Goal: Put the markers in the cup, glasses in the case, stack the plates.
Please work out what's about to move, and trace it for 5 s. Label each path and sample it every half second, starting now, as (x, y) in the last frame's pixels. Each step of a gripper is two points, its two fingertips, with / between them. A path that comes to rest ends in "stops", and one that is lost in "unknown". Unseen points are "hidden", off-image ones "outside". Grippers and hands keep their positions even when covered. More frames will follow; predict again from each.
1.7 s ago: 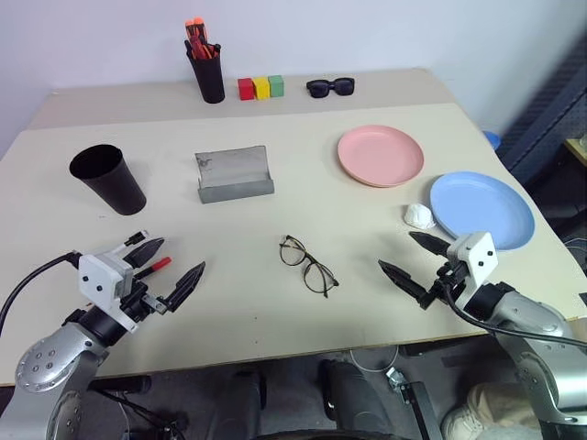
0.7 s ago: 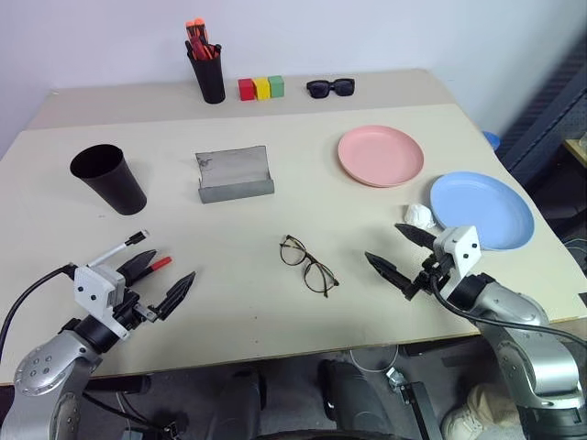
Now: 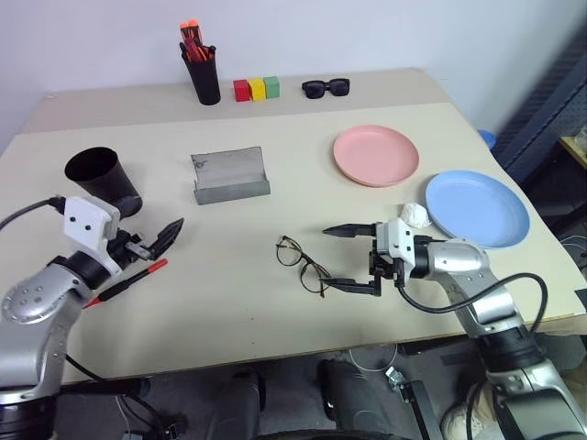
red and black marker: (126, 283) (126, 283) (126, 283) (126, 283) (127, 283) (135, 282) (138, 214) (94, 110) (48, 113) (57, 122) (58, 130)
left gripper: (139, 199)/(183, 218) (127, 221)/(160, 247) (114, 244)/(137, 277) (104, 265)/(120, 301) (108, 278)/(121, 310) (126, 286)/(133, 302) (138, 226)/(142, 231) (109, 128)/(114, 131) (66, 128)/(73, 128) (73, 137)/(79, 136) (70, 142)/(77, 142)
right gripper: (322, 232)/(319, 280) (307, 222)/(307, 272) (292, 213)/(295, 264) (282, 206)/(287, 258) (281, 205)/(284, 256) (282, 203)/(283, 255) (279, 197)/(279, 248) (270, 179)/(265, 227) (260, 164)/(250, 210) (254, 159)/(243, 204) (255, 156)/(242, 199)

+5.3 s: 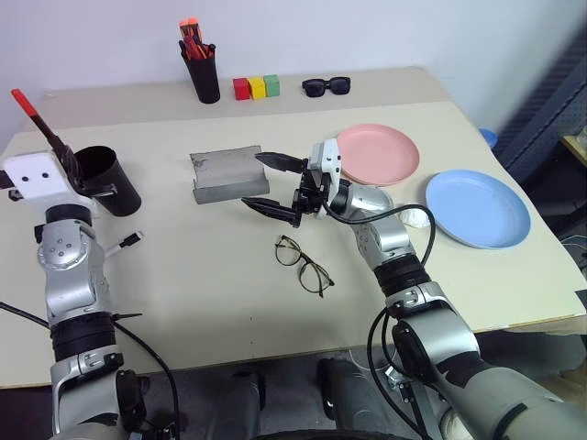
red and black marker: (50, 137) (111, 170) (97, 178) (94, 175) (90, 176) (92, 176) (94, 175) (95, 175) (96, 175) hidden (97, 173)
white marker with black cap: (111, 252) (111, 252) (105, 255) (105, 257) (102, 258) (103, 257) (104, 256) (107, 258) (114, 258) (147, 127) (46, 102)
left gripper: (61, 147)/(67, 147) (102, 149)/(107, 150) (82, 123)/(125, 126) (78, 202)/(108, 231) (72, 225)/(94, 256) (86, 233)/(106, 262) (99, 241)/(119, 268) (109, 248)/(119, 261) (120, 249)/(125, 254) (147, 124)/(151, 127) (42, 99)/(50, 97)
right gripper: (254, 155)/(241, 199) (255, 152)/(242, 196) (257, 152)/(244, 196) (252, 196)/(249, 242) (251, 209)/(253, 255) (253, 207)/(253, 252) (255, 204)/(253, 249) (256, 202)/(254, 247) (259, 199)/(256, 245) (260, 193)/(256, 236) (257, 152)/(246, 194)

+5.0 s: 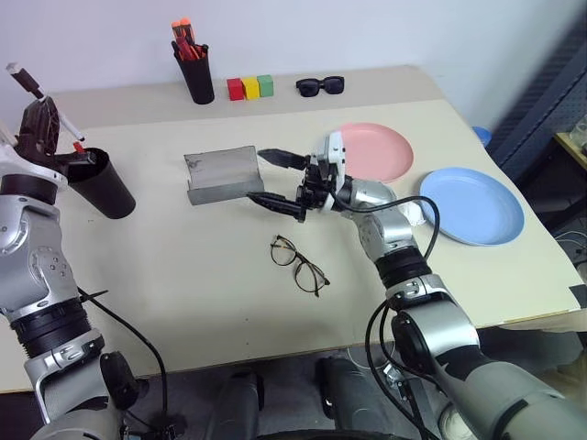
white marker with black cap: (46, 102) (40, 122) (76, 146) (98, 161) hidden hidden hidden hidden hidden hidden hidden
gray glasses case: (225, 175) (225, 175) (225, 175) (225, 175) (227, 174) (227, 174) (230, 172) (230, 171) (228, 175) (224, 181) (225, 198)
left gripper: (42, 99)/(50, 97) (35, 120)/(41, 118) (68, 135)/(75, 139) (91, 125)/(110, 134) (100, 90)/(144, 96) (172, 112)/(204, 138) (204, 155)/(218, 188) (206, 173)/(216, 206) (208, 181)/(216, 205) (210, 194)/(215, 204) (209, 215)/(213, 221)
right gripper: (257, 152)/(246, 194) (256, 143)/(244, 185) (256, 142)/(244, 184) (263, 143)/(251, 184) (280, 146)/(266, 186) (316, 156)/(297, 193) (325, 167)/(307, 202) (327, 169)/(309, 203) (330, 167)/(310, 202) (332, 166)/(312, 201) (336, 165)/(316, 200)

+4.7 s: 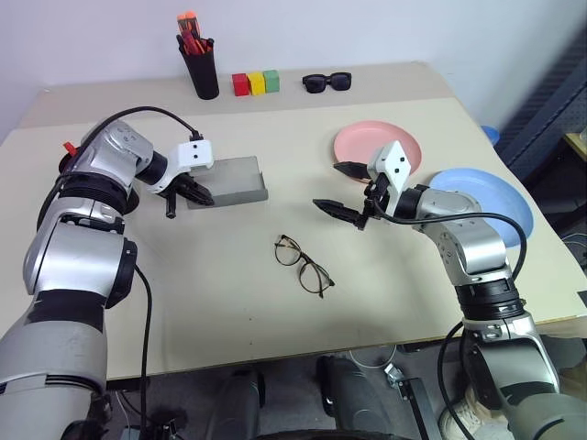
gray glasses case: (226, 182) (225, 209) (225, 236) (225, 249) (231, 249) (238, 249) stops
left gripper: (210, 197)/(215, 203) (208, 226)/(213, 233) (206, 256)/(211, 262) (207, 271)/(211, 278) (213, 272)/(217, 279) (219, 273)/(223, 280) (230, 252)/(230, 290) (237, 216)/(247, 254) (221, 244)/(232, 284) (229, 250)/(239, 290) (236, 251)/(247, 290)
right gripper: (333, 165)/(313, 200) (339, 166)/(318, 200) (344, 167)/(323, 200) (347, 168)/(326, 200) (348, 170)/(327, 202) (349, 171)/(327, 203) (351, 186)/(333, 218) (347, 220)/(337, 252) (329, 236)/(326, 266) (315, 236)/(311, 265) (312, 239)/(307, 267)

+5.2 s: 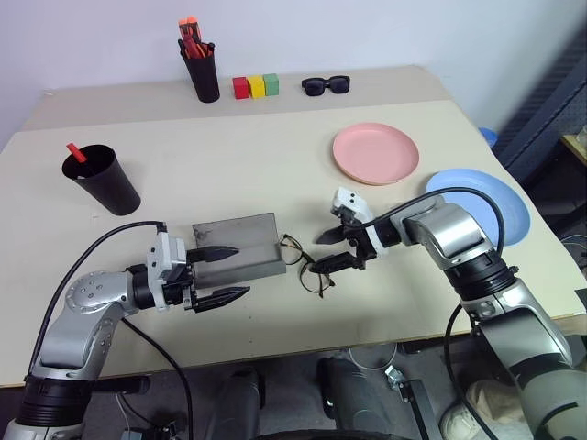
gray glasses case: (238, 250) (238, 250) (238, 251) (209, 269) (209, 269) (209, 269) (209, 269) (207, 271) (204, 272) (201, 273) (237, 277)
round tortoiseshell eyeglasses: (305, 265) (305, 265) (303, 271) (293, 276) (310, 258) (315, 242) (282, 236) (260, 238) (242, 240) (225, 243) (232, 243)
left gripper: (239, 250)/(250, 288) (241, 248)/(252, 286) (240, 252)/(252, 290) (240, 253)/(251, 290) (243, 224)/(260, 257) (209, 226)/(225, 260) (177, 249)/(184, 286) (164, 260)/(169, 299) (155, 269)/(161, 307) (147, 277)/(152, 315) (188, 294)/(195, 336)
right gripper: (315, 242)/(308, 269) (307, 251)/(302, 280) (301, 260)/(296, 276) (296, 266)/(295, 270) (314, 248)/(314, 252) (320, 233)/(320, 237) (290, 226)/(290, 231) (269, 228)/(269, 233) (252, 231)/(252, 236) (235, 235)/(236, 239) (241, 233)/(242, 239)

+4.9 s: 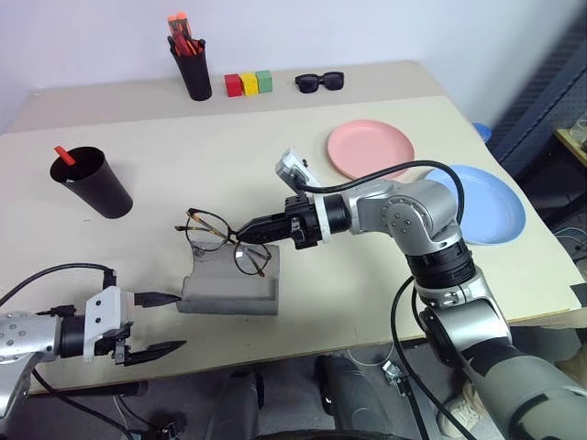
gray glasses case: (232, 279) (256, 270) (256, 270) (256, 270) (256, 270) (256, 270) (258, 270) stops
round tortoiseshell eyeglasses: (227, 242) (253, 245) (268, 255) (264, 259) (259, 264) (257, 272) (259, 277) stops
left gripper: (182, 298)/(187, 341) (215, 279)/(226, 318) (172, 238)/(193, 267) (170, 242)/(190, 272) (168, 246)/(188, 277) (167, 247)/(187, 280) (173, 238)/(195, 268) (196, 217)/(216, 246) (225, 205)/(233, 219) (238, 217)/(239, 221) (238, 232)/(239, 236)
right gripper: (236, 233)/(237, 238) (261, 236)/(262, 240) (277, 245)/(277, 249) (272, 250)/(272, 255) (266, 255)/(266, 260) (265, 255)/(265, 268) (267, 241)/(263, 268) (288, 209)/(276, 238) (328, 184)/(307, 210) (345, 184)/(320, 210) (346, 189)/(321, 214)

